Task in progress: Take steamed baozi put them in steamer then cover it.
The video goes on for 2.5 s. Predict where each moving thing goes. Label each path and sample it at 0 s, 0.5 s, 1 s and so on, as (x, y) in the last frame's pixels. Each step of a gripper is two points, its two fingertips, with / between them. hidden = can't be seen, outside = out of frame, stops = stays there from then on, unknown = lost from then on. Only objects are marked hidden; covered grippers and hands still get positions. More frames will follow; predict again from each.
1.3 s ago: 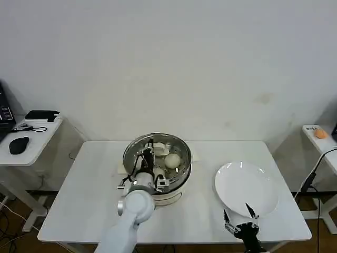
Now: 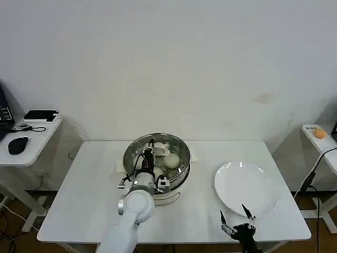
robot's left gripper: (154, 135)/(157, 148) (154, 134)/(157, 147) (152, 137)/(156, 151) (127, 142)/(139, 155) (87, 173)/(109, 177) (78, 187)/(100, 187)
robot's right gripper: (222, 208)/(240, 203) (221, 209)/(239, 203) (220, 209)/(238, 204) (217, 209)/(235, 204) (215, 209)/(233, 203) (213, 206)/(232, 201)

